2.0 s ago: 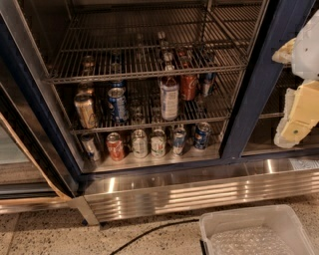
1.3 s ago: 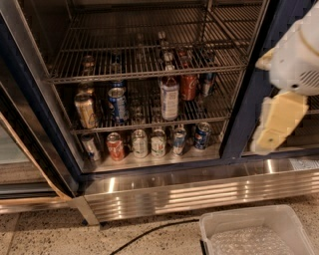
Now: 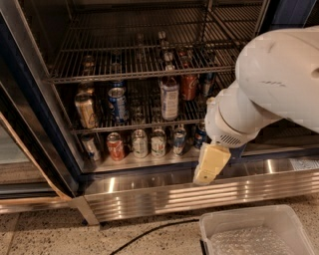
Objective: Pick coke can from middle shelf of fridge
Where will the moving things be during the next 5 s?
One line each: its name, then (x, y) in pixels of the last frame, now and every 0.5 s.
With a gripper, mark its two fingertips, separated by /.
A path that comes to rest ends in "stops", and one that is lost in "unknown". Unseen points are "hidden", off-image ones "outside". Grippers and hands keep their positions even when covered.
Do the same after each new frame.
robot gripper with yellow fingers: (200, 182)/(208, 101) (198, 183)/(207, 103) (193, 188)/(206, 114) (191, 182)/(206, 118) (191, 177)/(207, 117) (193, 172)/(212, 115) (199, 162)/(225, 109) (195, 157)/(223, 106) (190, 156)/(219, 108) (186, 155)/(217, 110) (182, 155)/(218, 113)

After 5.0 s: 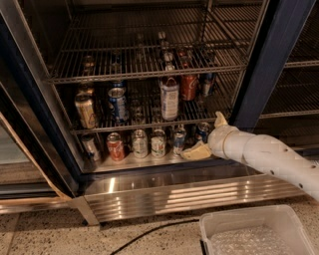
robot gripper with yellow fingers: (182, 155)/(218, 113) (180, 153)/(220, 115) (178, 149)/(220, 114) (176, 143)/(219, 111) (176, 134)/(221, 109) (177, 132)/(218, 109) (182, 126)/(207, 112) (182, 123)/(210, 108) (181, 117)/(206, 103) (180, 111)/(204, 99) (181, 108)/(207, 96)

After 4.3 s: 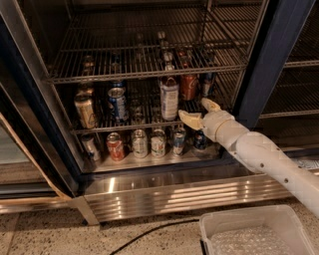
robot gripper with yellow fingers: (180, 113)/(203, 100) (181, 109)/(206, 97) (182, 106)/(209, 95) (182, 103)/(209, 92) (180, 99)/(204, 88) (180, 95)/(201, 86) (178, 93)/(198, 84) (178, 89)/(201, 79) (178, 86)/(201, 77) (178, 84)/(201, 75) (178, 83)/(202, 75)

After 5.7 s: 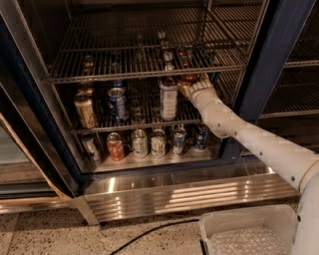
red coke can: (188, 84) (188, 83) (186, 83) (186, 83) (185, 83) (185, 83) (185, 83) (189, 82) (191, 82) (193, 84) (197, 88)
white-capped bottle with pale label: (167, 81) (167, 81) (160, 83) (147, 97) (148, 108) stops
blue pepsi can: (118, 105) (118, 105) (118, 105) (114, 105) (109, 105) (116, 107) stops
robot gripper with yellow fingers: (178, 82)/(204, 74) (178, 83)/(201, 75) (175, 86)/(197, 76) (175, 86)/(196, 76) (174, 87)/(194, 77) (174, 87)/(194, 77) (174, 87)/(194, 77) (179, 81)/(200, 76) (180, 80)/(202, 75) (182, 82)/(205, 77) (185, 87)/(208, 82)

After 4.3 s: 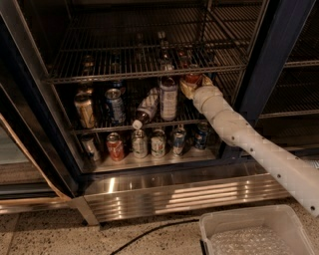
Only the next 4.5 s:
red coke can: (192, 82) (196, 86) (199, 91) (200, 95) (200, 97) (202, 100) (203, 105) (205, 111) (206, 118) (207, 127)
robot gripper with yellow fingers: (181, 80)/(203, 76) (184, 86)/(207, 81) (187, 91)/(211, 85) (188, 96)/(212, 90) (188, 98)/(212, 91) (190, 101)/(214, 94) (190, 106)/(216, 99) (192, 113)/(219, 105) (192, 121)/(220, 111) (194, 131)/(221, 119)

